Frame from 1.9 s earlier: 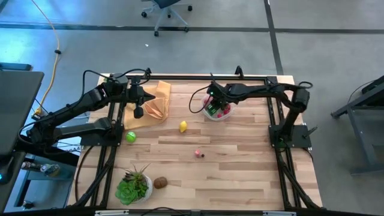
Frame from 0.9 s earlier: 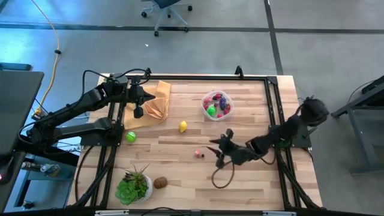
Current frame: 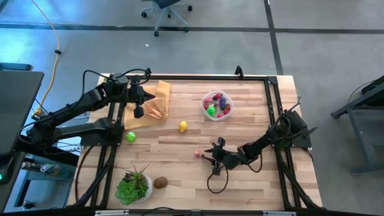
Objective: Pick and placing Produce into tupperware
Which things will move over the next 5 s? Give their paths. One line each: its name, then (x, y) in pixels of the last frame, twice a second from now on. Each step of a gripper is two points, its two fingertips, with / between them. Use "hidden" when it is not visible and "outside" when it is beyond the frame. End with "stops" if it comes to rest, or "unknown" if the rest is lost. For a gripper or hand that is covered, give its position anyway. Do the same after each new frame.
small dark berry: (203, 155) (203, 155) (203, 155) (203, 155) (203, 155) (203, 155) (203, 155) (203, 155) (202, 148) (209, 121) hidden
robot's right gripper: (203, 157)/(204, 152) (204, 159)/(206, 151) (202, 161)/(204, 151) (200, 162)/(202, 152) (200, 160)/(203, 151) (201, 158)/(203, 152) (202, 156)/(203, 153) (202, 156)/(202, 154) (200, 155)/(201, 153) (207, 119)/(209, 117) (219, 100)/(220, 99)

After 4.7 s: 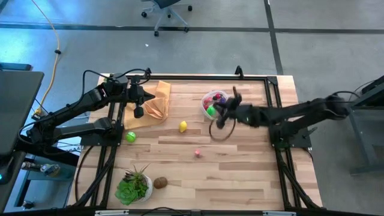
robot's right gripper: (212, 106)/(214, 104) (217, 100)/(218, 98) (213, 103)/(215, 102) (215, 103)/(217, 101) (214, 103)/(217, 100) (206, 116)/(209, 111) (208, 147)/(208, 141) (198, 151)/(198, 144) (195, 156)/(195, 148) stops

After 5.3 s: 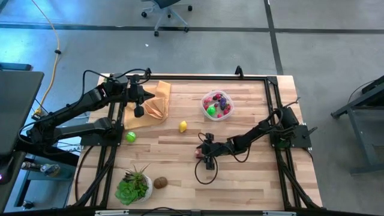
small pink fruit: (197, 153) (197, 152) (197, 152) (194, 137) (208, 110) (215, 98) hidden hidden hidden hidden hidden
robot's right gripper: (196, 157)/(196, 149) (196, 156)/(196, 150) (196, 155)/(196, 151) (191, 146)/(191, 142) (207, 102)/(209, 99) (214, 101)/(217, 99) (211, 102)/(214, 100) (210, 103)/(214, 101) (208, 102)/(213, 98) (189, 117)/(189, 110) (183, 118)/(188, 116)

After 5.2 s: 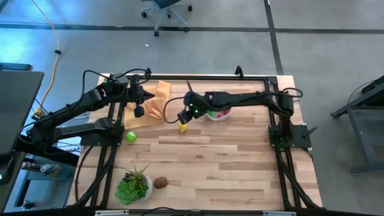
robot's right gripper: (182, 118)/(188, 115) (179, 121)/(186, 118) (180, 125)/(186, 123) (181, 124)/(188, 122) (179, 126)/(188, 124) (177, 126)/(187, 124) (177, 128)/(187, 125) (177, 128)/(187, 125) (178, 126)/(188, 123) (180, 128)/(190, 125) (181, 127)/(189, 124)

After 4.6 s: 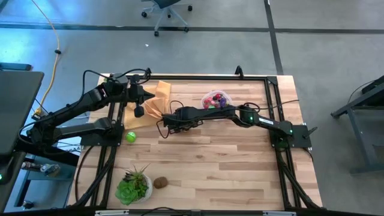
robot's right gripper: (180, 127)/(190, 125) (182, 127)/(189, 124) (182, 126)/(188, 124) (181, 125)/(186, 122) (186, 123)/(192, 118) (194, 111)/(200, 107) (196, 103)/(202, 99) (186, 103)/(192, 98) (184, 109)/(189, 104) (205, 105)/(211, 101) (212, 103)/(217, 100)

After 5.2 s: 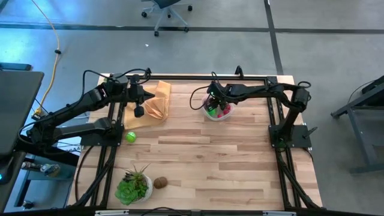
robot's right gripper: (212, 103)/(217, 100) (211, 103)/(217, 100) (210, 102)/(218, 98) (199, 118)/(204, 111) (188, 164)/(186, 153) (181, 175)/(179, 163) (173, 182)/(169, 171) (164, 185)/(160, 174) (161, 188)/(157, 177) stops

